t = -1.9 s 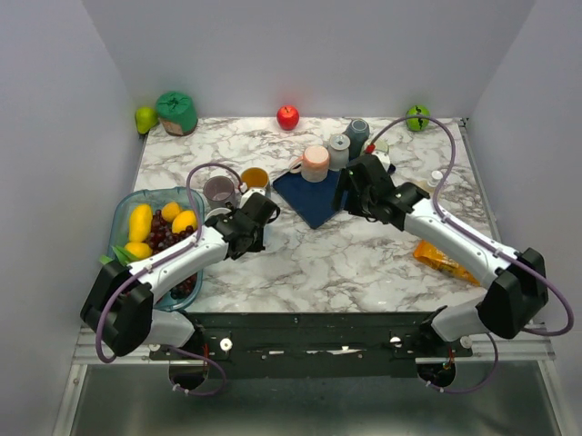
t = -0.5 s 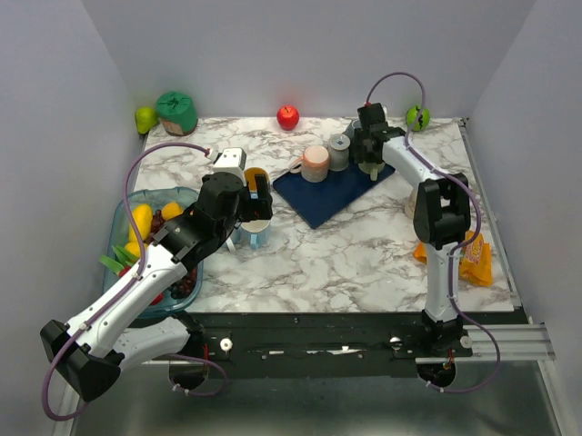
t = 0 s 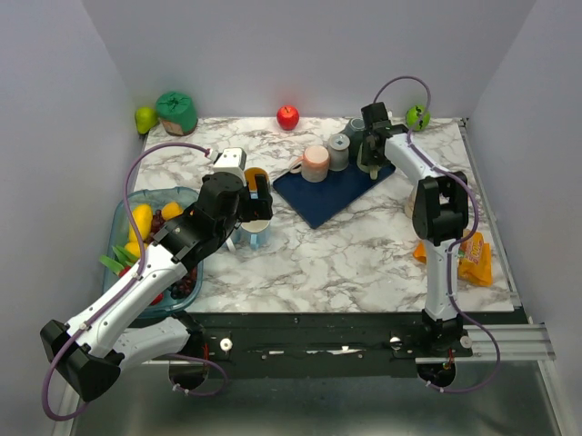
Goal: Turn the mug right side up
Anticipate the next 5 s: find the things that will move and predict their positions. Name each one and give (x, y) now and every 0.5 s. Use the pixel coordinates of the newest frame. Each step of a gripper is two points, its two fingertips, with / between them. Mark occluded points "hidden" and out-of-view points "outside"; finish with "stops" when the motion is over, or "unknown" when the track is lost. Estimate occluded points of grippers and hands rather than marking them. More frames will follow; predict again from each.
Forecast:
light green mug: (371, 159) (370, 159) (357, 161) (340, 151) (313, 135) (309, 119) (316, 110) (313, 127) (306, 154) (301, 185) hidden
robot's left gripper: (241, 198)/(272, 199) (242, 198)/(273, 199) (248, 198)/(279, 199) (271, 196)/(298, 200) (303, 174)/(323, 181) (313, 152)/(324, 159) (327, 148)/(330, 151) (329, 151)/(329, 151) (308, 174)/(310, 174) (296, 215)/(298, 215) (292, 234)/(294, 234)
robot's right gripper: (369, 165)/(379, 165) (373, 166)/(373, 166) (366, 174)/(366, 174) (348, 165)/(348, 165) (323, 151)/(323, 151) (322, 144)/(322, 144) (325, 140)/(325, 140) (325, 140)/(325, 138) (342, 163)/(359, 168) (350, 191)/(373, 200) (351, 198)/(373, 207)

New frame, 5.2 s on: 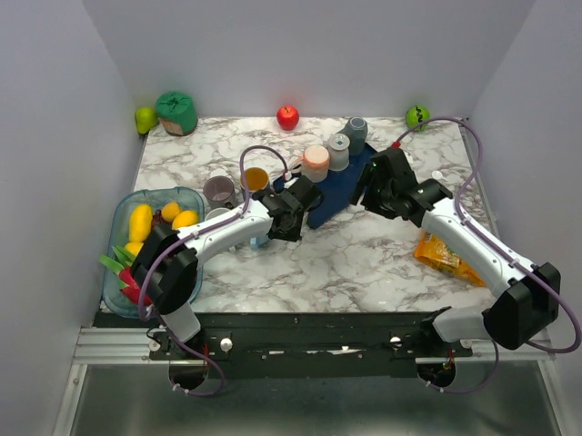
pink mug: (314, 163) (314, 163) (314, 163) (314, 163) (314, 163) (318, 167) (324, 172) (325, 172) (325, 172) (325, 172) (329, 167)
robot's left gripper: (289, 239)/(291, 239) (287, 248)/(289, 249) (281, 242)/(299, 245) (287, 180)/(314, 189) (268, 150)/(291, 152) (278, 155)/(298, 161) (289, 175)/(304, 180) (310, 173)/(325, 180) (314, 175)/(322, 179) (317, 180)/(317, 180) (320, 183)/(320, 183)
robot's right gripper: (350, 199)/(373, 208) (348, 200)/(371, 209) (349, 199)/(372, 208) (360, 193)/(383, 203) (367, 199)/(390, 210) (371, 205)/(394, 215) (377, 209)/(399, 221) (378, 213)/(400, 224) stops

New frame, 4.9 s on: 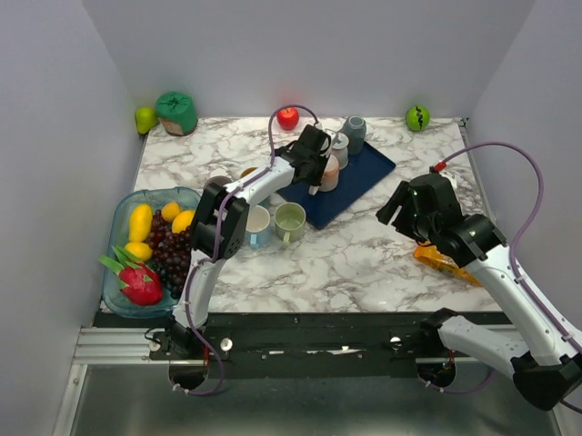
pink mug: (326, 173) (343, 145) (347, 108) (349, 91) (348, 88) (350, 103) (357, 155) (323, 237) hidden hidden hidden
robot's left gripper: (319, 182)/(319, 182) (334, 157)/(334, 157) (336, 130)/(336, 130) (335, 115)/(335, 115) (338, 117)/(338, 117) (323, 121)/(337, 127) (260, 132)/(293, 139) (248, 144)/(284, 147) (246, 154)/(281, 158) (248, 154)/(282, 158) (277, 131)/(306, 133)
robot's right gripper: (379, 213)/(401, 224) (356, 207)/(375, 213) (338, 166)/(349, 163) (340, 139)/(339, 132) (335, 126)/(334, 125) (338, 134)/(338, 133) (359, 185)/(361, 185) (333, 267)/(335, 267) (330, 279)/(332, 278) (316, 279)/(331, 275) (316, 252)/(342, 250)

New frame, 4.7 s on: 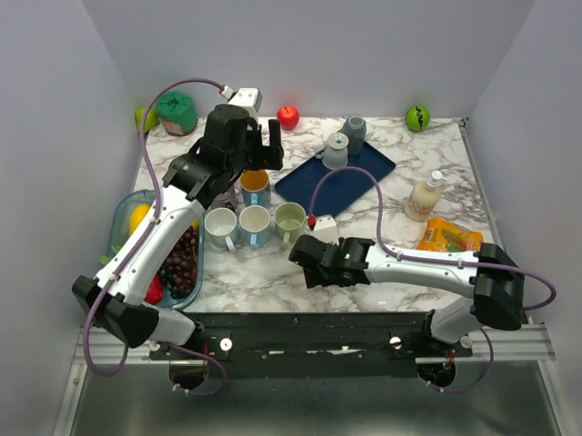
pale grey footed mug: (336, 152) (336, 152) (336, 152) (336, 152) (338, 153) (347, 156) (351, 157) (351, 157) (351, 157) (351, 158) (344, 169)
robot's left gripper: (252, 150)/(284, 152) (293, 119)/(320, 121) (302, 132)/(325, 132) (306, 138)/(322, 136) (312, 142)/(327, 142) (326, 153)/(339, 156) (335, 166)/(347, 170) (341, 154)/(347, 157) (337, 160)/(349, 165) (344, 166)/(346, 167) (334, 184)/(336, 184)
robot's right gripper: (312, 277)/(334, 271) (342, 220)/(366, 224) (352, 200)/(377, 203) (361, 203)/(385, 206) (366, 202)/(390, 205) (368, 201)/(393, 204) (371, 203)/(396, 207) (373, 203)/(397, 207) (374, 204)/(398, 208) (377, 208)/(401, 212) (377, 209)/(402, 213)

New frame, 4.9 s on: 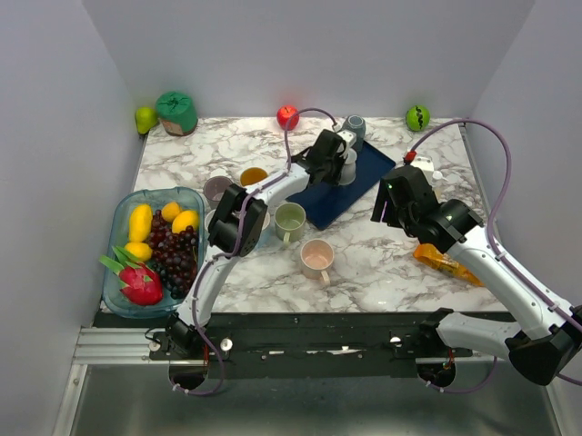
pale grey footed mug: (345, 167) (341, 174) (338, 181) (338, 180) (338, 179) (342, 177) (351, 109) (365, 73) (373, 67) stops
robot's left gripper: (337, 178)/(338, 178) (323, 196)/(330, 199) (327, 183)/(336, 188) (326, 192)/(333, 195) (328, 190)/(333, 192) (331, 190)/(332, 191) (341, 127)/(342, 127) (367, 92)/(368, 92) (370, 88)/(370, 88) (370, 84)/(370, 83) (373, 88)/(373, 88)
robot's right gripper: (377, 209)/(402, 213) (378, 209)/(402, 213) (379, 209)/(403, 213) (379, 209)/(403, 213) (379, 210)/(403, 215) (379, 210)/(404, 215) (373, 174)/(396, 180) (360, 122)/(377, 123) (368, 100)/(375, 101) (366, 92)/(369, 93) (368, 95)/(369, 96)

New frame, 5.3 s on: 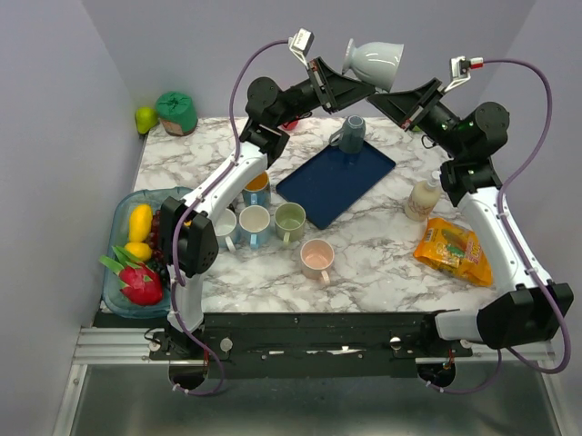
pale grey footed mug: (375, 64) (377, 70) (378, 75) (380, 79) (378, 77) (383, 86) (362, 130) (316, 185) (280, 236) (287, 259) (282, 264)
robot's left gripper: (375, 89)/(375, 89) (377, 96)/(378, 94) (378, 104)/(378, 104) (378, 104)/(378, 104) (376, 101)/(376, 101) (374, 120)/(378, 117) (327, 116)/(343, 122) (244, 125)/(273, 126) (220, 152)/(250, 151) (222, 156)/(253, 155) (227, 158)/(258, 157)
robot's right gripper: (370, 96)/(370, 97) (377, 100)/(378, 100) (378, 109)/(379, 109) (378, 105)/(383, 107) (380, 103)/(380, 103) (387, 109)/(387, 109) (386, 150)/(386, 150) (328, 204)/(328, 204) (295, 251)/(295, 251) (301, 273)/(301, 273) (290, 281)/(296, 278)

